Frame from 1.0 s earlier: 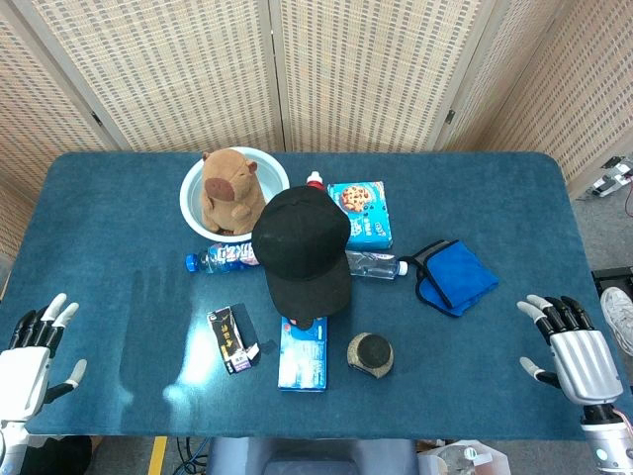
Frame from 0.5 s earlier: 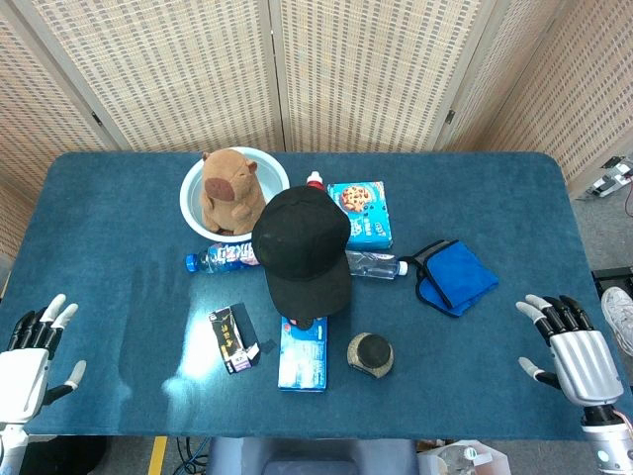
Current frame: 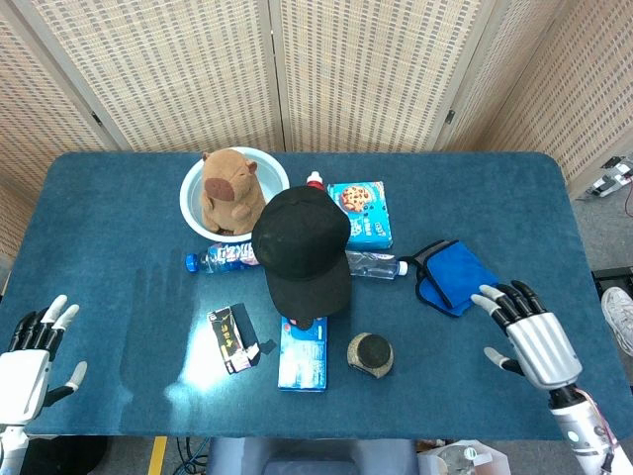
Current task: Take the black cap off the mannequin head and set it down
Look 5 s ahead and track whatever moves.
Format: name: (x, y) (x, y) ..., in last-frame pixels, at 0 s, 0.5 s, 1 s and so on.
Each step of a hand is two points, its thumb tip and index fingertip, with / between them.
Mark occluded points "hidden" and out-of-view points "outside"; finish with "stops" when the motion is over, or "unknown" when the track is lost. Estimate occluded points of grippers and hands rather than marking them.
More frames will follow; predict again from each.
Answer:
black baseball cap: (303, 250) (303, 250) (303, 250) (303, 250) (303, 249) (303, 244) (301, 235) (300, 218) (309, 171) (360, 145) (432, 173)
left robot hand: (84, 364)/(77, 307) (80, 365)/(72, 308) (77, 364)/(68, 307) (77, 363)/(68, 306) (77, 362)/(68, 306) (75, 363)/(66, 307) (74, 362)/(65, 306) (73, 363)/(64, 307) (73, 363)/(64, 306) (78, 360)/(69, 304) (84, 362)/(77, 305)
right robot hand: (487, 350)/(473, 298) (403, 337)/(375, 298) (348, 325)/(322, 297) (327, 319)/(305, 295) (319, 314)/(300, 293) (315, 308)/(298, 290) (312, 281)/(304, 264) (318, 250)/(308, 233) (334, 208)/(324, 192) (383, 190)/(376, 172) (447, 213)/(442, 196)

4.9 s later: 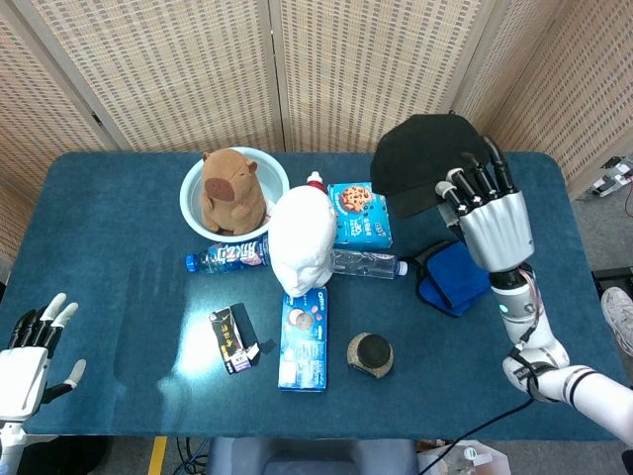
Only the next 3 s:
black baseball cap: (429, 163) (445, 212) (430, 227) (419, 236) (427, 244) (431, 248) (431, 248)
right robot hand: (443, 206)/(438, 188) (462, 243)/(459, 227) (449, 252)/(444, 236) (440, 264)/(434, 247) (454, 286)/(439, 236) (489, 319)/(468, 263) (514, 331)/(503, 274)

